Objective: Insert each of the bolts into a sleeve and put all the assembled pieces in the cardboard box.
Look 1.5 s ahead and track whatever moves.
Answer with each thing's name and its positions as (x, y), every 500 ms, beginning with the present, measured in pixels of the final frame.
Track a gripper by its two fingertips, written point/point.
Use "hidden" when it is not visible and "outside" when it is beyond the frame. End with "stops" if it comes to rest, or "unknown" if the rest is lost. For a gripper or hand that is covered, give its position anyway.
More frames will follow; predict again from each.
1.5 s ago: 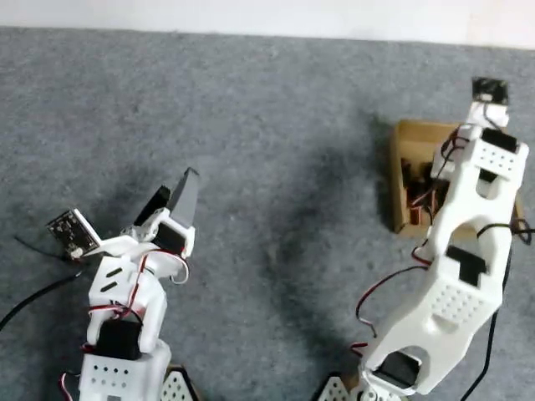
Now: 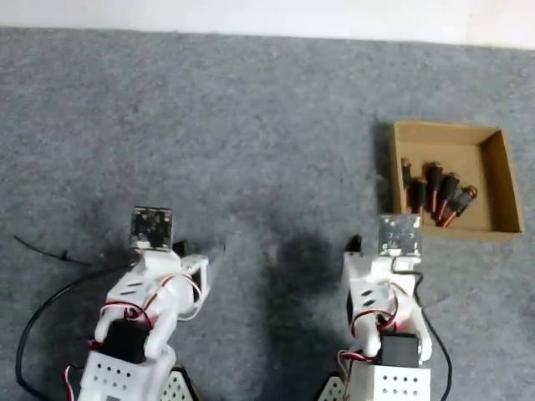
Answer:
left gripper: (223, 246)/(184, 243) (207, 267)/(199, 266) stops
right gripper: (386, 242)/(356, 236) (359, 282)/(350, 279) stops

